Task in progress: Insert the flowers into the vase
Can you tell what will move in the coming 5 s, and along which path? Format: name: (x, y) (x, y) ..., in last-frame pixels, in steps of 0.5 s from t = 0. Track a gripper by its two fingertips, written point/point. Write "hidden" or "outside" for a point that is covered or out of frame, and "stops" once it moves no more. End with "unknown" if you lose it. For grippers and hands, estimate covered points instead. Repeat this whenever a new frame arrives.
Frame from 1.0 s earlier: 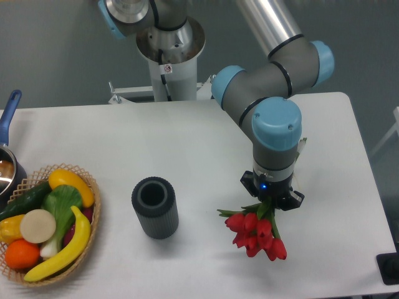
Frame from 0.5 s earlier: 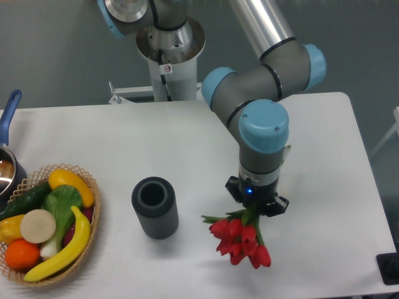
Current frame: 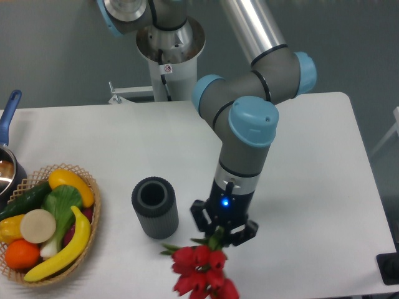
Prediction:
red tulip bouquet: (208, 262) (162, 267) (170, 223) (173, 188) (164, 185) (156, 189) (152, 194) (148, 196) (140, 195) (143, 194) (152, 191)
gripper: (215, 250)/(215, 250) (173, 264)/(173, 264) (171, 229)/(168, 226) (173, 186)/(168, 181) (167, 189)/(161, 184) (158, 195)/(152, 189) (157, 202)/(151, 195) (153, 202)/(147, 195) (145, 203)/(136, 191) (152, 209)/(136, 189) (163, 213)/(138, 184)

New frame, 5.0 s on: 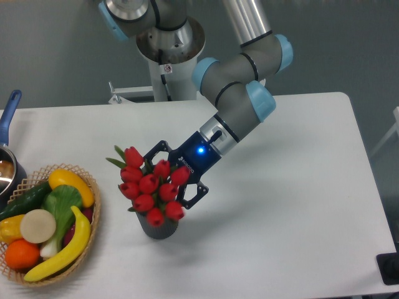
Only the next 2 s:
gripper: (163, 213)/(138, 184) (172, 207)/(144, 177) (186, 200)/(157, 172) (236, 188)/(202, 164) (293, 185)/(256, 172)

